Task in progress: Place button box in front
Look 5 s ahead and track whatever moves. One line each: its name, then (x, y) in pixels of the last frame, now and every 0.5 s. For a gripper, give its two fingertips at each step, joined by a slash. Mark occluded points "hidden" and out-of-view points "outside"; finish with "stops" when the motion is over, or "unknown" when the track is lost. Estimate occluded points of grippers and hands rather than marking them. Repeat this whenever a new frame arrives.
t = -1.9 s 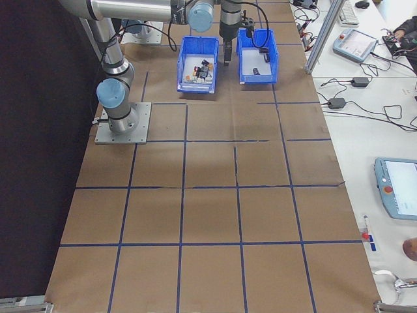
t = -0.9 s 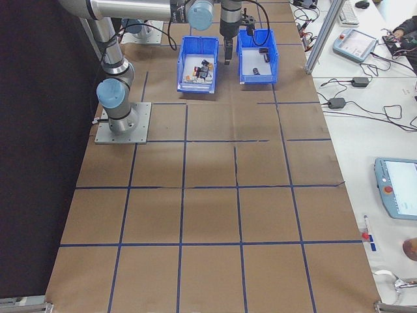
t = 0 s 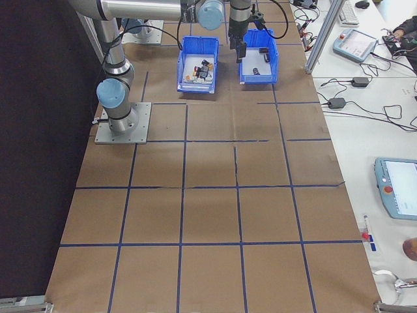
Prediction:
blue bin with colorful buttons: (198, 65) (198, 65) (198, 65) (198, 65) (198, 65) (198, 65) (198, 65) (199, 64) (207, 55) (215, 45) (225, 39)
blue bin with dark cylinders: (257, 57) (257, 57) (257, 57) (257, 57) (257, 57) (257, 57) (257, 57) (258, 58) (267, 66) (275, 74) (279, 82)
right gripper: (238, 63)/(243, 57) (238, 56)/(247, 53) (237, 49)/(251, 48) (236, 42)/(254, 44) (232, 43)/(251, 44) (232, 44)/(249, 45) (234, 46)/(248, 46) (237, 48)/(248, 48) (246, 55)/(254, 55) (254, 62)/(259, 62) (258, 69)/(261, 69)
left gripper: outside outside outside outside outside (170, 45)/(188, 45) (173, 52)/(188, 52) (175, 58)/(189, 58) (186, 46)/(196, 46) (196, 34)/(202, 34) (208, 26)/(211, 26)

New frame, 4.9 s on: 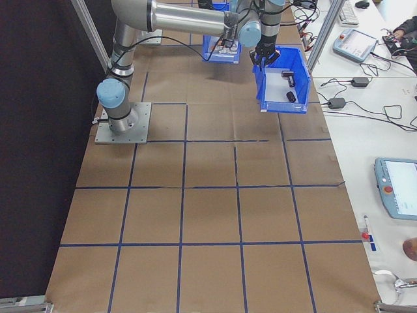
blue bin with colorful buttons: (222, 38) (241, 43) (261, 49) (278, 54) (275, 57) (272, 61) stops
blue bin with dark cylinders: (282, 80) (267, 88) (251, 96) (237, 102) (230, 101) (222, 99) (215, 86) (212, 79) (209, 73) (207, 68) (207, 67)
right gripper: (261, 68)/(264, 68) (245, 76)/(248, 76) (229, 84)/(231, 84) (214, 90)/(216, 90) (206, 89)/(209, 89) (199, 86)/(202, 86) (194, 73)/(197, 73) (192, 68)/(195, 68) (190, 62)/(192, 62) (189, 58)/(191, 58) (190, 58)/(193, 58)
left gripper: (205, 25)/(207, 25) (223, 32)/(226, 32) (242, 40)/(244, 40) (258, 46)/(261, 46) (253, 47)/(262, 47) (247, 43)/(262, 43) (234, 10)/(250, 13) outside outside outside outside

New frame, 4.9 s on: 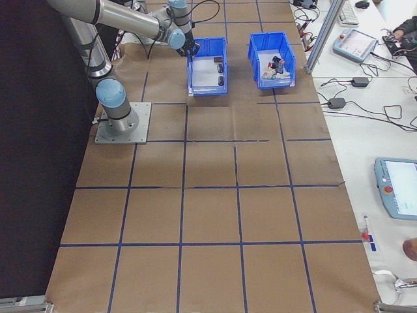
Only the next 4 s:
right gripper: (190, 58)/(192, 58) (189, 57)/(198, 56) (188, 55)/(205, 54) (197, 58)/(211, 56) (210, 63)/(218, 59) (222, 68)/(224, 62) (227, 68)/(228, 62) (230, 67)/(231, 62) (232, 67)/(232, 62)

